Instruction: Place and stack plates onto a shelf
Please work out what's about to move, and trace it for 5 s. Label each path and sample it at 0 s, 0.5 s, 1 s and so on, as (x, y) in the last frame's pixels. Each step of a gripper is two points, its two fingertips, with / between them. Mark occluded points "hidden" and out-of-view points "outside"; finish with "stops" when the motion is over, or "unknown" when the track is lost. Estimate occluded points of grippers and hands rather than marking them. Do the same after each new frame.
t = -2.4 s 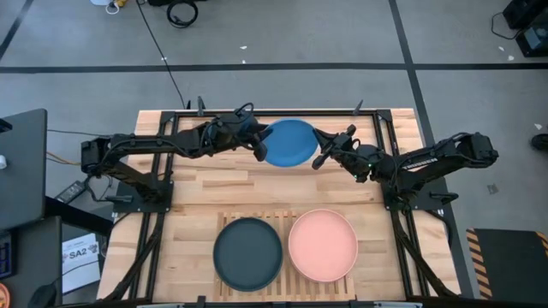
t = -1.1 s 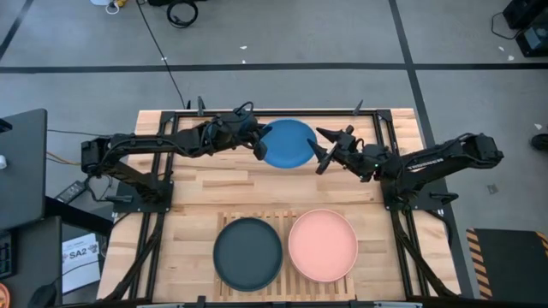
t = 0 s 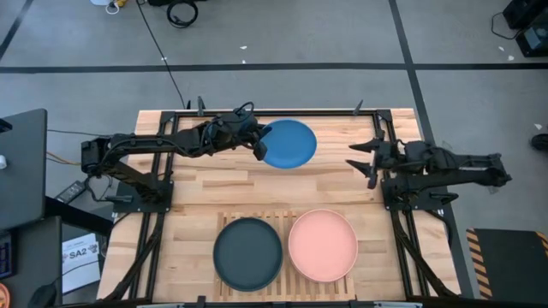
blue plate: (287, 144) (287, 152) (278, 178) (257, 225) (248, 252) stops
robot's left gripper: (270, 127)/(270, 128) (271, 124)/(272, 125) (269, 148)/(269, 150) (251, 197)/(251, 198) (244, 223)/(244, 224) (244, 224)/(244, 226) (243, 224)/(243, 226) (242, 221)/(243, 229) (243, 218)/(243, 229) (236, 208)/(235, 219) (203, 173)/(201, 186)

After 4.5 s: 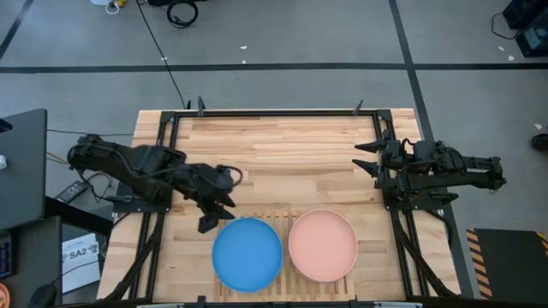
robot's left gripper: (236, 208)/(235, 219) (203, 173)/(201, 186) (210, 179)/(208, 192) (208, 172)/(208, 183) (205, 164)/(207, 175) (210, 163)/(212, 174) (213, 166)/(215, 176) (213, 166)/(215, 177) (214, 166)/(215, 177) (214, 170)/(215, 181) (214, 171)/(215, 181)
robot's right gripper: (351, 160)/(354, 148) (351, 160)/(354, 148) (351, 160)/(354, 148) (351, 160)/(354, 148) (351, 160)/(354, 148) (351, 160)/(354, 147) (358, 161)/(360, 148) (351, 166)/(352, 154) (344, 168)/(345, 156) (341, 170)/(343, 158) (340, 172)/(342, 160)

